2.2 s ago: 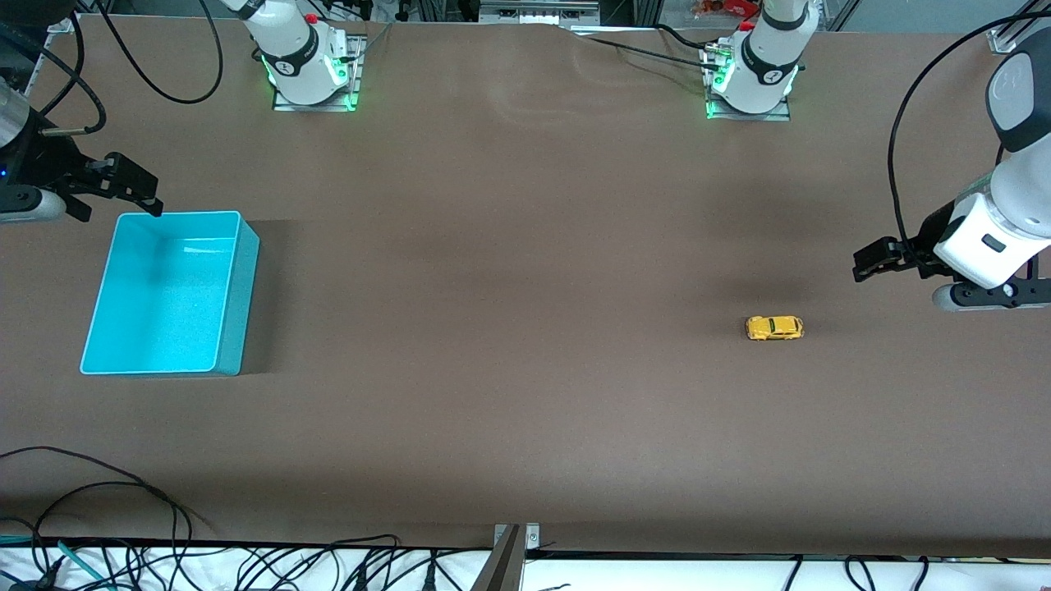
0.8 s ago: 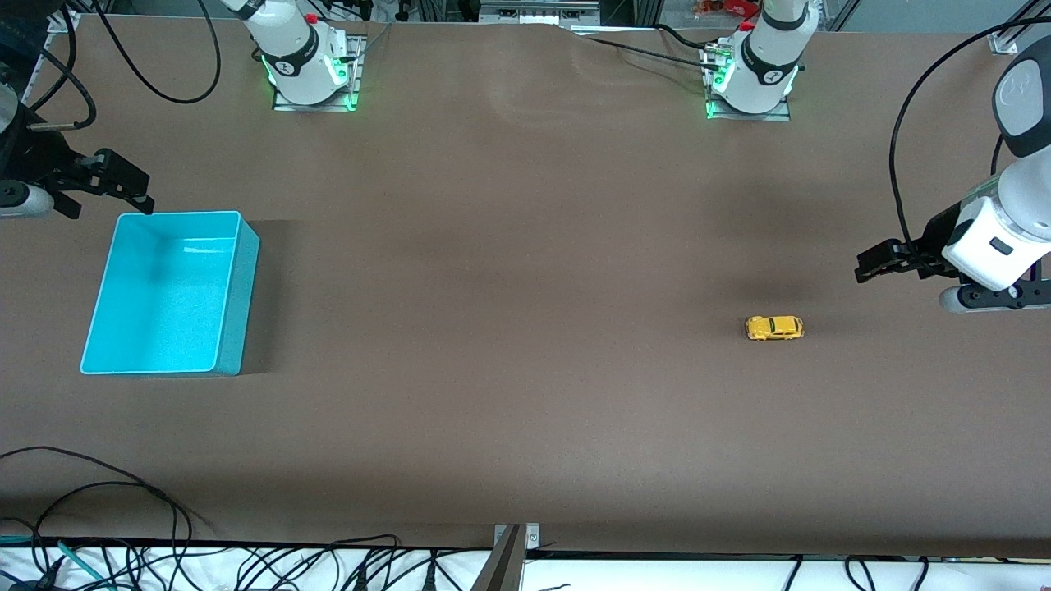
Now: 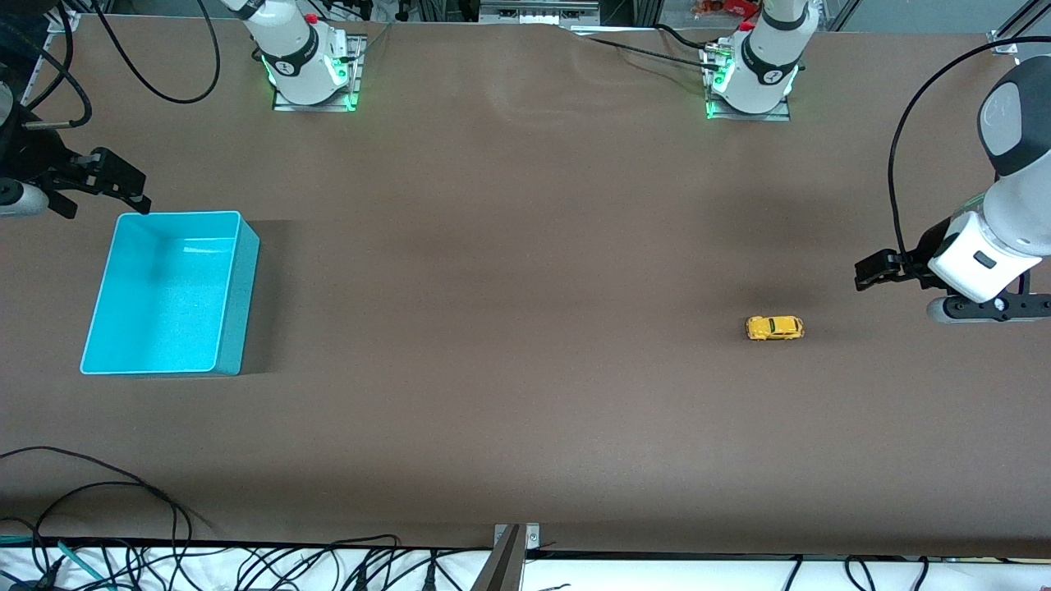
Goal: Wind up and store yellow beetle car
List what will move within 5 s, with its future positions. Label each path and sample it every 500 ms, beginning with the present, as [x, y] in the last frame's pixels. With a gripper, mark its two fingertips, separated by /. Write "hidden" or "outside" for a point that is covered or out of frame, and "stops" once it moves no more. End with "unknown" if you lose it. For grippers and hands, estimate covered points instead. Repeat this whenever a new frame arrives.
yellow beetle toy car: [775, 328] [775, 328] [775, 328] [775, 328] [775, 328] [775, 328] [775, 328] [775, 328] [767, 326] [746, 319] [724, 313]
robot's left gripper: [860, 284]/[919, 282] [860, 284]/[919, 283] [861, 285]/[920, 283] [846, 311]/[891, 284] [833, 352]/[842, 303] [811, 352]/[811, 307] [797, 352]/[792, 310] [785, 350]/[777, 309] [781, 342]/[774, 315] [771, 340]/[767, 319] [721, 320]/[719, 300]

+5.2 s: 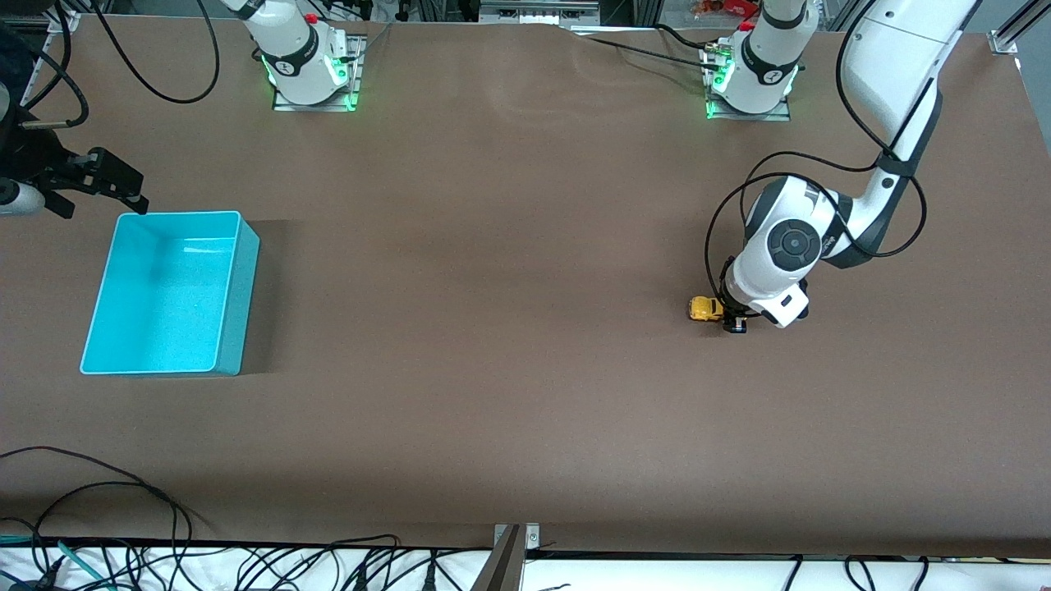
yellow beetle toy car: [716, 310] [731, 316] [747, 321] [765, 324] [789, 325] [812, 327] [816, 327] [816, 328] [783, 323] [648, 304] [480, 277]
robot's left gripper: [720, 319]/[719, 299] [726, 324]/[723, 304] [750, 330]/[746, 310] [779, 332]/[774, 313] [815, 334]/[811, 315] [820, 335]/[817, 316] [822, 336]/[819, 316] [828, 353]/[821, 319] [832, 358]/[823, 317] [831, 355]/[823, 314] [833, 358]/[833, 314]

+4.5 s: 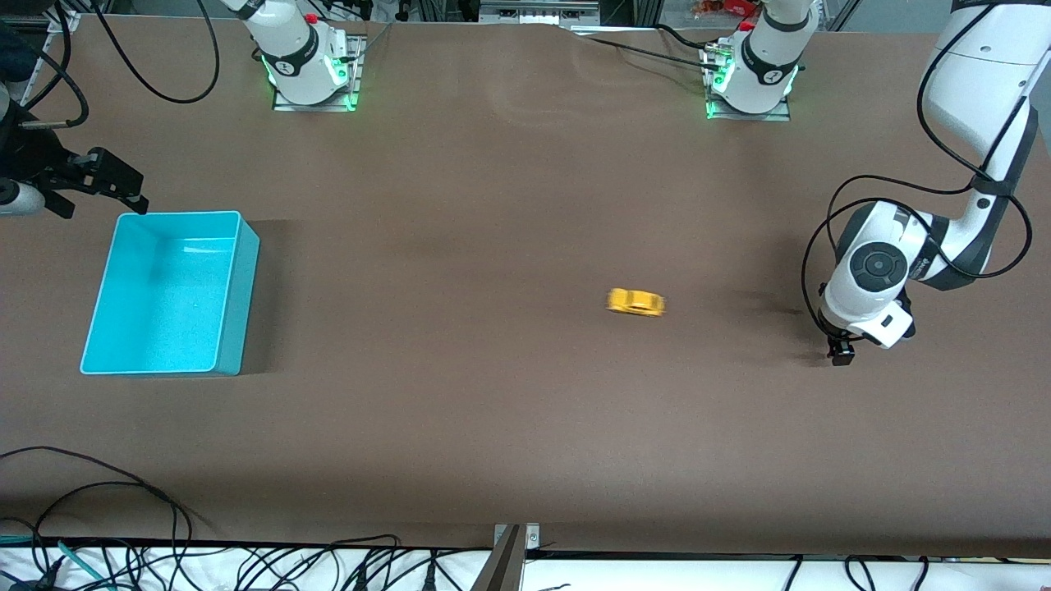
yellow beetle toy car: [636, 302] [465, 275] [294, 248] stops
robot's left gripper: [831, 355]/[823, 314] [834, 358]/[836, 314] [858, 360]/[878, 315] [856, 348]/[895, 312] [831, 336]/[881, 316] [842, 322]/[900, 316] [848, 316]/[904, 311] [836, 307]/[891, 304] [845, 295]/[901, 292] stops
robot's right gripper: [71, 209]/[138, 206] [71, 209]/[138, 206] [71, 209]/[138, 206] [71, 209]/[138, 206] [72, 208]/[139, 205] [92, 204]/[157, 197] [117, 214]/[180, 203] [168, 236]/[224, 217] [258, 251]/[300, 224] [275, 275]/[297, 235] [271, 285]/[283, 243]

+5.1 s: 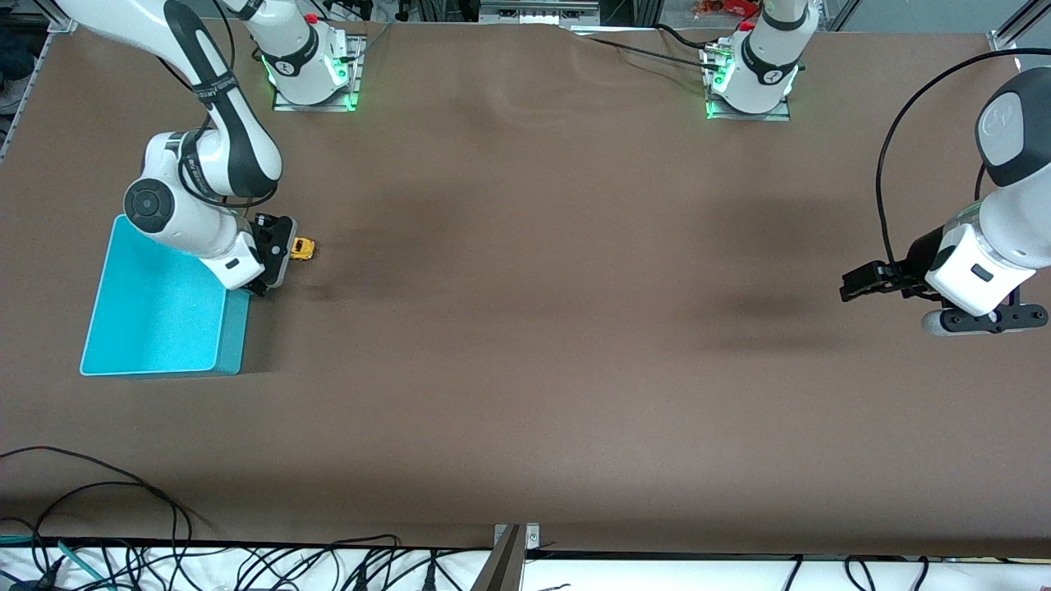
yellow beetle toy car: [287, 248] [287, 248] [287, 248] [288, 248] [290, 249] [293, 245] [291, 245] [259, 247] [199, 253] [179, 253] [176, 250]
robot's right gripper: [271, 281]/[283, 240] [266, 264]/[276, 224] [275, 257]/[285, 219] [277, 256]/[286, 227] [280, 254]/[285, 236] [282, 251]/[287, 232] [278, 254]/[282, 234] [246, 258]/[247, 236] [188, 265]/[186, 244] [174, 261]/[169, 242] [172, 258]/[167, 239]

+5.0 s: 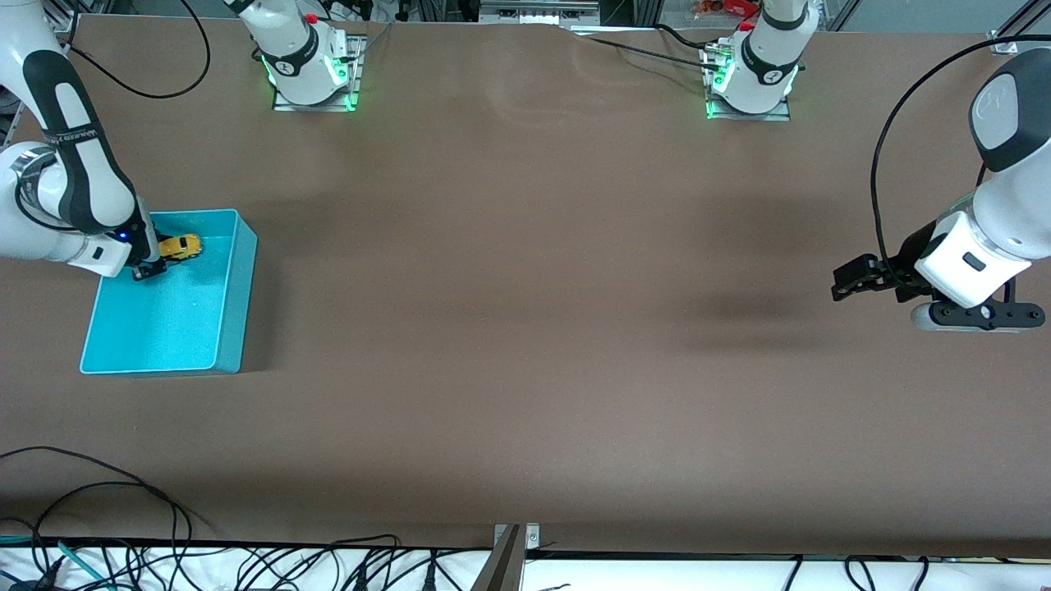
robot's right gripper: [172, 258]/[167, 239] [159, 274]/[151, 235] [146, 296]/[144, 252] [136, 301]/[161, 256] [177, 269]/[225, 237] [182, 239]/[239, 224] [148, 232]/[212, 221] [169, 225]/[231, 216] [163, 209]/[226, 200] [150, 210]/[213, 203] [140, 211]/[204, 204]

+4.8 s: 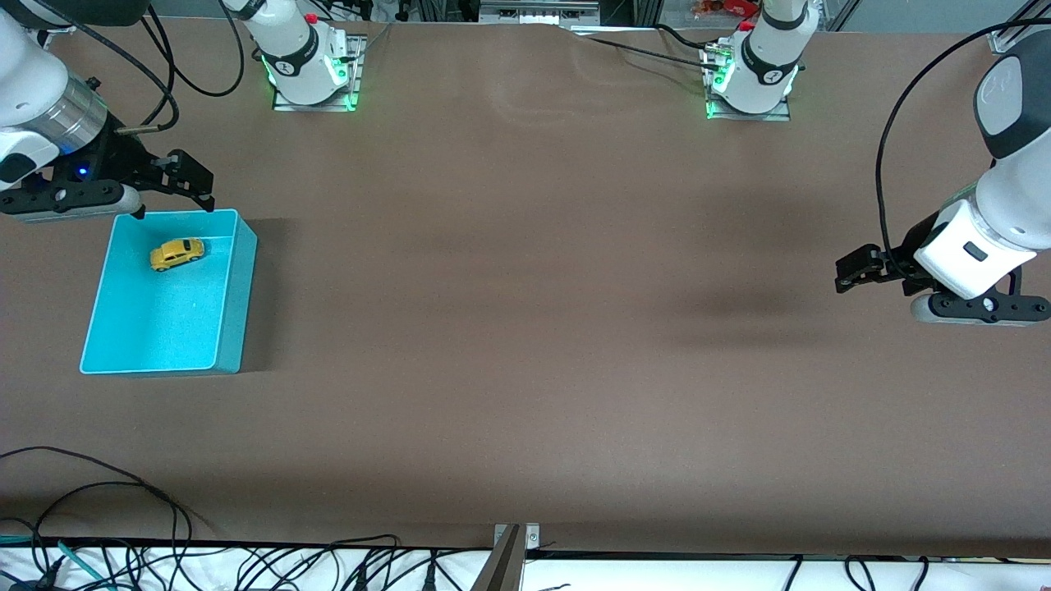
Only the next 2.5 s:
robot's right gripper: [141, 211]/[204, 204] [137, 210]/[201, 204] [120, 209]/[185, 204] stops

